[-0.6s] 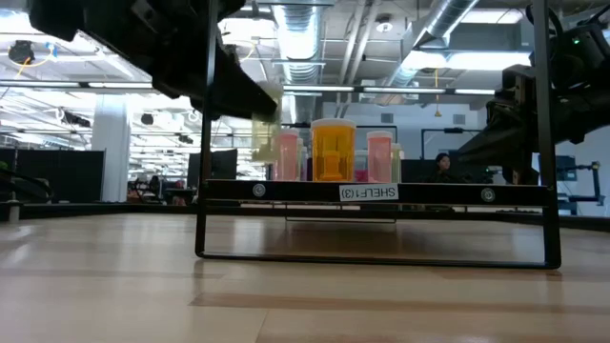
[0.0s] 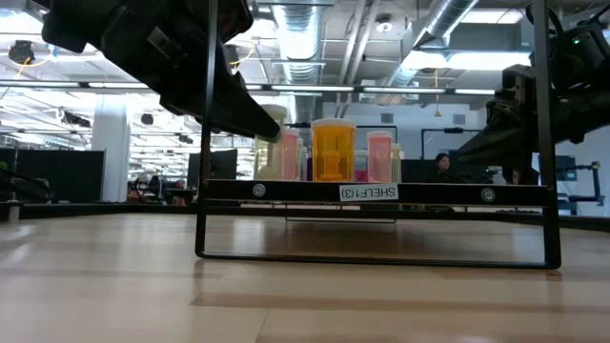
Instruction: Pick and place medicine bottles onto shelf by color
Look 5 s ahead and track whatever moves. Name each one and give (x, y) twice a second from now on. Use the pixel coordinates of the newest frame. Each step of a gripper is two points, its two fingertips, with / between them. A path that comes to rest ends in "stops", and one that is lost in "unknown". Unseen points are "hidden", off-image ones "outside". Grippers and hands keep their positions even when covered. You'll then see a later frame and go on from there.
robot's left gripper: (279, 138)/(276, 134) (281, 141)/(278, 135) (282, 104)/(279, 87) outside (155, 13)/outside (155, 24)/outside (161, 65)/(151, 47) (159, 58)/(154, 41) (163, 70)/(159, 54) (171, 84)/(167, 69) (167, 100)/(171, 92)

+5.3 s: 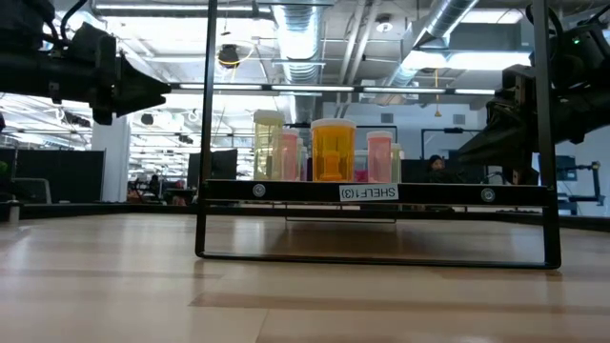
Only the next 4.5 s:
robot's right gripper: (462, 157)/(463, 168) (462, 156)/(463, 167) (469, 88)/(466, 99) (478, 52)/(476, 57) (475, 64)/(474, 68) (468, 102)/(468, 106) (468, 112)/(467, 115) stops

